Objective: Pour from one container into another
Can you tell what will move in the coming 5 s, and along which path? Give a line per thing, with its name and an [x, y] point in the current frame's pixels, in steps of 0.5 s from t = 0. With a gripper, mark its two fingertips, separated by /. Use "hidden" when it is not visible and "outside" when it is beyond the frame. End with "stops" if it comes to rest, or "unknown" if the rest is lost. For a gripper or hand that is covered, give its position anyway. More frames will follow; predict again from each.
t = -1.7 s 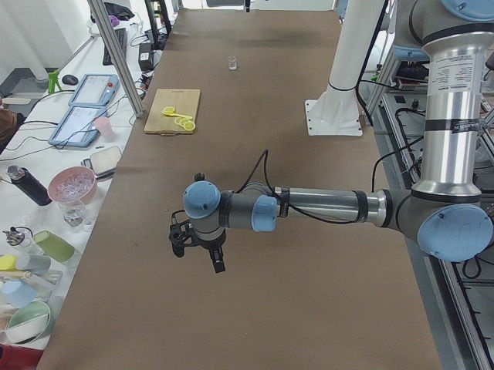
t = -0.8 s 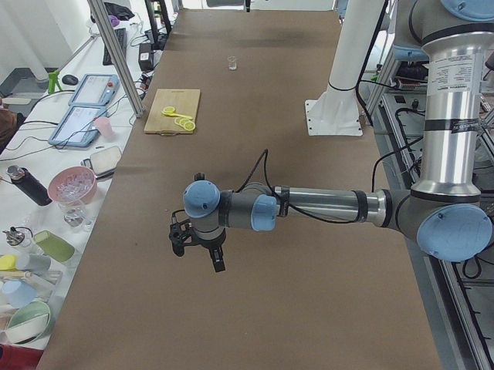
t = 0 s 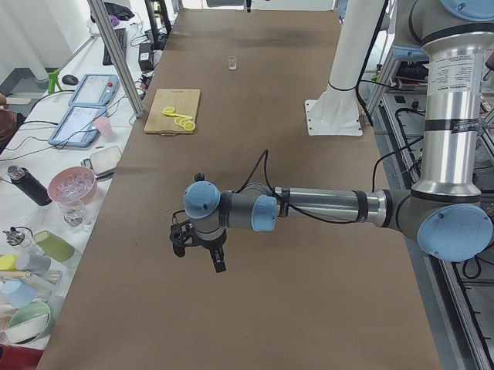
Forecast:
robot's left gripper: [221, 267]/[215, 240] [220, 268]/[215, 242] [218, 267]/[212, 241] [213, 258]/[209, 232] [207, 247]/[201, 223] [200, 223]/[195, 200] [206, 197]/[200, 177] [216, 173]/[209, 154] [226, 165]/[221, 148] [234, 165]/[228, 148] [242, 170]/[238, 154]
robot's right gripper: [250, 14]/[251, 8] [251, 14]/[251, 7] [250, 16]/[251, 9] [249, 19]/[248, 13] [247, 20]/[245, 15] [247, 26]/[244, 22] [245, 26]/[241, 23] [239, 24]/[234, 22] [232, 26]/[227, 22] [230, 33]/[225, 27] [232, 40]/[226, 35]

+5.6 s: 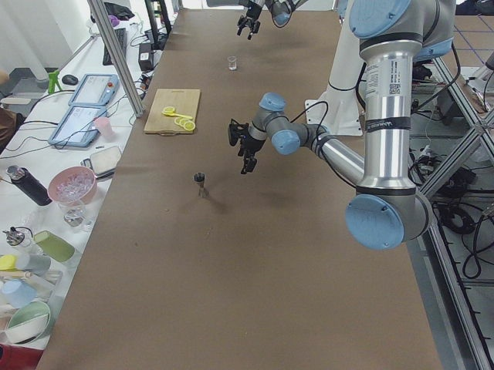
robot's left gripper: [243, 174]/[240, 157] [247, 172]/[244, 156] [240, 182]/[236, 166] [230, 182]/[227, 166] [223, 176]/[220, 159] [222, 181]/[218, 164] [221, 184]/[217, 167] [219, 188]/[216, 172] [217, 195]/[213, 178] [211, 195]/[206, 178] [209, 196]/[203, 181]
robot's right gripper: [249, 41]/[239, 37] [251, 44]/[240, 39] [247, 52]/[235, 48] [247, 56]/[234, 52] [245, 58]/[232, 55] [241, 62]/[228, 58] [239, 64]/[227, 60] [238, 65]/[225, 61] [237, 65]/[225, 62] stops

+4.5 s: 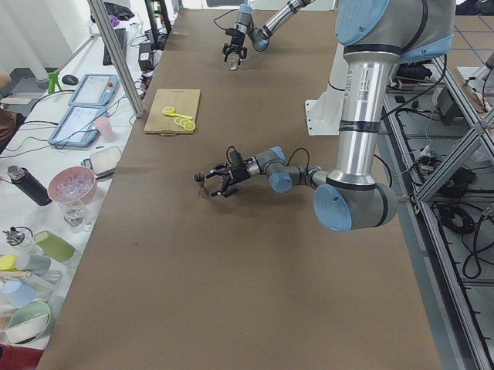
robot's left gripper: [211, 195]/[206, 178] [209, 196]/[203, 180] [205, 195]/[200, 180] [202, 194]/[197, 181] [198, 193]/[194, 182] [197, 194]/[193, 184] [197, 193]/[193, 183] [196, 194]/[192, 184] [196, 194]/[192, 186] [195, 194]/[192, 187] [191, 191]/[190, 188]

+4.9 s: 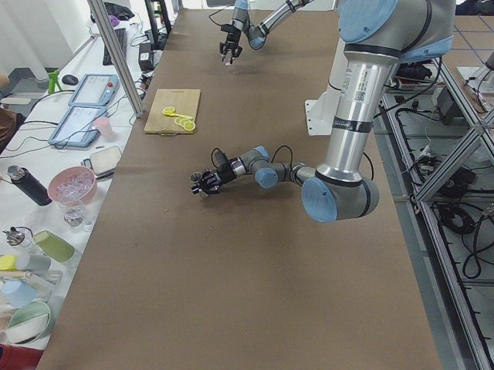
steel jigger: [199, 185] [190, 176] [183, 165] [180, 148] [177, 132] [181, 121] [187, 112] [202, 102] [210, 96] [216, 91] [221, 87]
small clear glass: [228, 59] [221, 55] [217, 51] [217, 48] [216, 45] [218, 42] [220, 42] [222, 46] [224, 48] [227, 49] [228, 49]
robot's left gripper: [193, 192]/[192, 189] [183, 183]/[182, 180] [174, 169]/[174, 166] [169, 149]/[169, 146] [172, 137]/[172, 134] [178, 126]/[179, 123] [186, 116]/[187, 114] [198, 107]/[200, 105] [208, 98]/[210, 96] [214, 91]/[217, 89] [217, 90]/[220, 89]
robot's right gripper: [231, 65]/[224, 63] [225, 64]/[218, 62] [219, 56]/[212, 55] [218, 52]/[211, 50] [220, 51]/[213, 49] [222, 49]/[215, 47] [225, 49]/[217, 48] [226, 53]/[218, 53] [231, 58]/[222, 57] stops

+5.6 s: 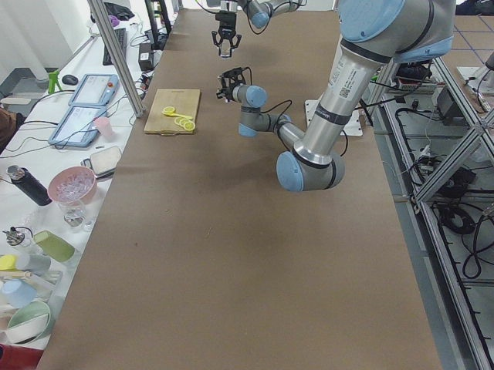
steel jigger: [224, 88] [228, 87] [233, 86] [238, 86] [242, 87] stops
small clear glass: [225, 49] [225, 47] [225, 44] [227, 45] [229, 49] [232, 52] [237, 52] [242, 51] [243, 54] stops
robot's left gripper: [221, 92]/[224, 91] [226, 93]/[229, 91] [230, 90]/[233, 89] [237, 88]/[240, 86] [243, 90]/[247, 89] stops
robot's right gripper: [230, 59]/[221, 57] [231, 53]/[222, 51] [231, 52]/[222, 51] [231, 55]/[222, 53] [233, 59]/[223, 58] [239, 62]/[229, 61] [246, 58]/[236, 58] [247, 58]/[238, 59] [248, 61]/[239, 61] stops

